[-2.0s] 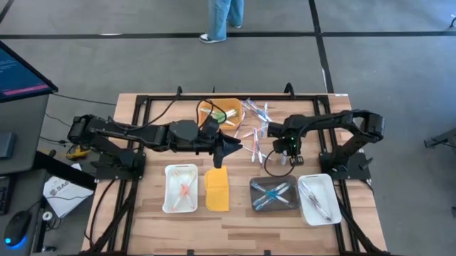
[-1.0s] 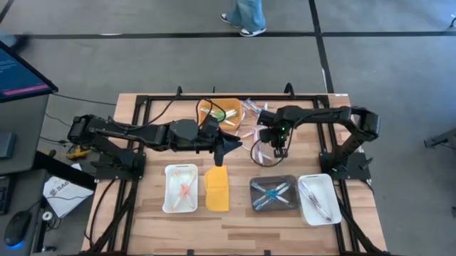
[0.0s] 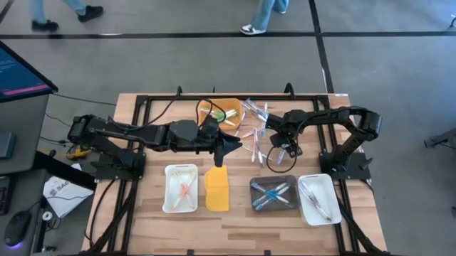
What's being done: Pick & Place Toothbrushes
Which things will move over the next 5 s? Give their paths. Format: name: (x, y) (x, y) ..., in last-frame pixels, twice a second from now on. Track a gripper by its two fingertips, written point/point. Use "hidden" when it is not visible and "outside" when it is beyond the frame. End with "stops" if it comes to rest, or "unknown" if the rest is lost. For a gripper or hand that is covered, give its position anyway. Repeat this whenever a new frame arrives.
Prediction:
blue toothbrush: (283, 149) (284, 146) (285, 143) (281, 160) (270, 185) (267, 191) stops
pink toothbrush: (258, 146) (253, 144) (249, 142) stops
pale purple toothbrush: (256, 152) (250, 150) (245, 148) stops
robot's left gripper: (240, 140)/(242, 144) (240, 138)/(242, 142) (240, 139)/(242, 143) (240, 150)/(242, 154) (234, 176)/(235, 180) (230, 185)/(230, 189) (229, 183)/(230, 188) (229, 182)/(230, 187) (229, 183)/(229, 187) (229, 184)/(229, 189) (227, 191)/(227, 196)
robot's right gripper: (289, 149)/(285, 139) (289, 147)/(288, 145) (294, 138)/(294, 138) (290, 157)/(289, 157) (277, 192)/(277, 192) (273, 192)/(273, 192) (277, 194)/(277, 194) (278, 194)/(278, 193) (277, 198)/(279, 188) (262, 175)/(264, 166) (248, 137)/(253, 134)

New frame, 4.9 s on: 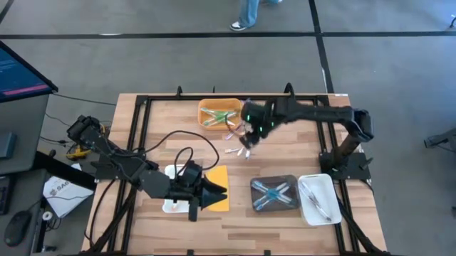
purple toothbrush: (252, 142) (252, 142) (252, 142) (252, 142) (253, 143) (255, 143) (259, 143) (272, 146) (295, 164) (310, 183) (322, 197)
robot's left gripper: (227, 191)/(227, 196) (226, 170)/(228, 174) (228, 151)/(230, 155) (215, 151)/(217, 156) (211, 151)/(213, 156) (209, 147)/(211, 153) (209, 149)/(211, 155) (210, 164)/(210, 171) (208, 171)/(208, 177) (207, 175)/(207, 181) (205, 182)/(204, 188)
robot's right gripper: (249, 143)/(254, 139) (249, 134)/(254, 133) (250, 141)/(255, 139) (246, 145)/(252, 143) (249, 141)/(255, 140) (250, 146)/(255, 145) (256, 140)/(256, 140) (267, 138)/(268, 138) (294, 160)/(294, 160) (310, 178)/(310, 178) (331, 194)/(332, 194)

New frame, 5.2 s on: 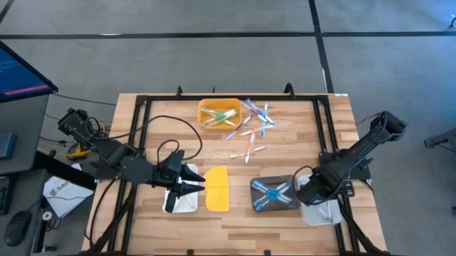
robot's left gripper: (205, 181)/(205, 188) (204, 185)/(203, 192) (203, 188)/(202, 195) (201, 184)/(199, 191) (201, 184)/(199, 191) (202, 181)/(201, 187) (204, 165)/(204, 171) (209, 129)/(212, 132) (216, 129)/(219, 132) stops
robot's right gripper: (327, 198)/(328, 198) (324, 200)/(325, 200) (322, 200)/(324, 200) (315, 198)/(325, 199) (297, 173)/(308, 174) (276, 133)/(284, 134) (256, 111)/(261, 110) (260, 107)/(264, 106) (254, 116)/(257, 115) stops

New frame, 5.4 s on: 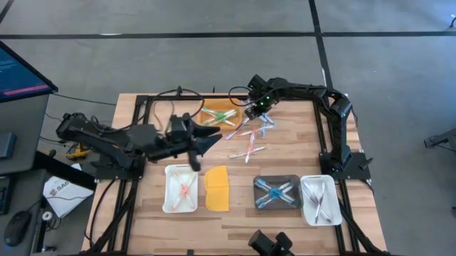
purple toothbrush: (255, 112) (256, 113) (256, 113) (257, 113) (258, 115) (261, 110) (276, 108) (299, 130) (309, 163) (320, 196) (319, 204)
robot's left gripper: (221, 129)/(222, 134) (203, 121)/(202, 128) (197, 130)/(198, 135) (206, 129)/(208, 133) (210, 129)/(212, 133) (209, 129)/(211, 133) (206, 130)/(208, 135) (193, 137)/(194, 141) (185, 139)/(185, 143) (184, 144)/(184, 148) (182, 153)/(182, 157)
robot's right gripper: (255, 115)/(258, 113) (258, 122)/(261, 120) (256, 122)/(260, 119) (257, 122)/(260, 120) (259, 122)/(260, 121) (261, 118)/(262, 117) (278, 110)/(280, 110) (295, 127)/(297, 128) (307, 169)/(309, 170) (324, 195)/(326, 195) (324, 206)/(326, 207)

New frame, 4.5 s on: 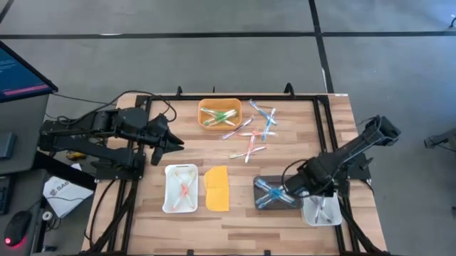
purple toothbrush: (320, 196) (319, 204) stops
robot's left gripper: (184, 144)/(184, 148) (182, 153)/(182, 157) (184, 155)/(183, 159) (188, 155)/(188, 160) (188, 161)/(187, 166) (191, 160)/(190, 164) (192, 158)/(191, 162) (216, 151)/(216, 154) (228, 132)/(229, 134) (226, 124)/(227, 126) (225, 124)/(226, 127)
robot's right gripper: (324, 195)/(326, 195) (324, 206)/(326, 207) (314, 213)/(316, 214) (319, 207)/(322, 208) (313, 205)/(320, 206) (310, 192)/(324, 194) (290, 160)/(304, 162) (276, 130)/(289, 127) (276, 100)/(286, 96) (267, 121)/(277, 118) (257, 125)/(268, 124)

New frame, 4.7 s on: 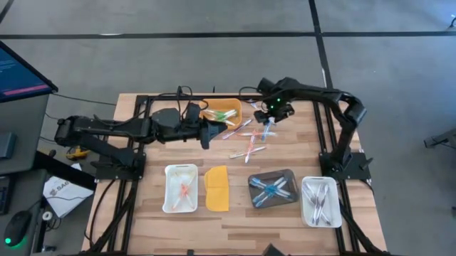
blue toothbrush: (269, 124) (269, 124) (269, 124) (269, 124) (269, 124) (268, 124) (269, 125) (272, 126) (275, 117) (274, 125) (282, 165)
robot's left gripper: (226, 124)/(227, 126) (222, 127)/(223, 130) (204, 125)/(204, 130) (203, 132)/(202, 137) (201, 139)/(199, 144) (196, 137)/(195, 143) (195, 138)/(193, 143) (194, 138)/(193, 143) (199, 134)/(198, 138) (212, 145)/(212, 149) (220, 154)/(220, 158)
robot's right gripper: (264, 125)/(274, 122) (259, 124)/(270, 124) (260, 122)/(271, 124) (262, 127)/(273, 129) (260, 126)/(271, 130) (263, 124)/(270, 127) (267, 129)/(269, 129) (271, 123)/(272, 123) (274, 114)/(275, 114) (272, 123)/(272, 123) (278, 162)/(279, 161)

